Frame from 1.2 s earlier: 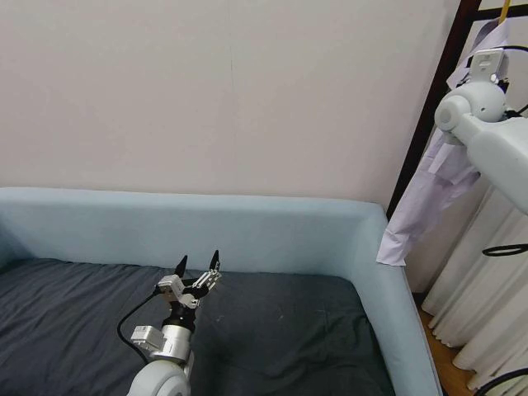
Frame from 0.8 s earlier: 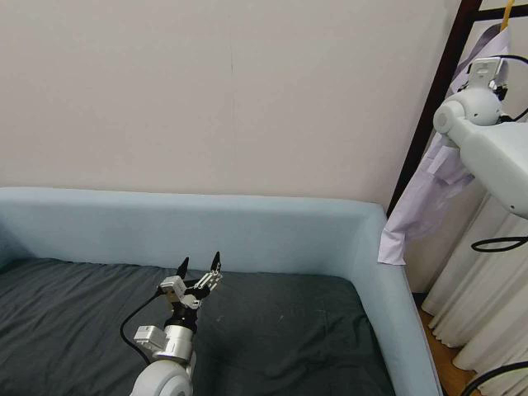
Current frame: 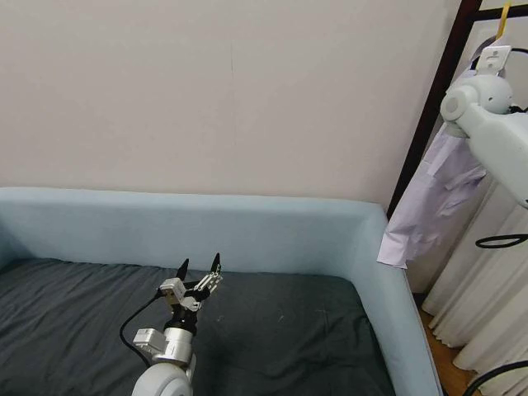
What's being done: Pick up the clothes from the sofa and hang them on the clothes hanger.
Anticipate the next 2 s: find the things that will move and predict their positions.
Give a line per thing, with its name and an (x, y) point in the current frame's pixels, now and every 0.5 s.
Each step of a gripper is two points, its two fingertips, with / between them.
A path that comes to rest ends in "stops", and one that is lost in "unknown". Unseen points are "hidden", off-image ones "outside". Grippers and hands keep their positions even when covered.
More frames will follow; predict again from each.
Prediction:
lavender shirt: (451, 153) (446, 156) (441, 156) stops
robot's left gripper: (188, 261)/(216, 255) (185, 266)/(214, 260) (166, 264)/(195, 256) (167, 272)/(199, 266) (159, 304)/(195, 293)
robot's right gripper: (491, 84)/(483, 84) (469, 89)/(440, 83) (427, 143)/(394, 141) (417, 251)/(381, 252) (414, 295)/(372, 293)

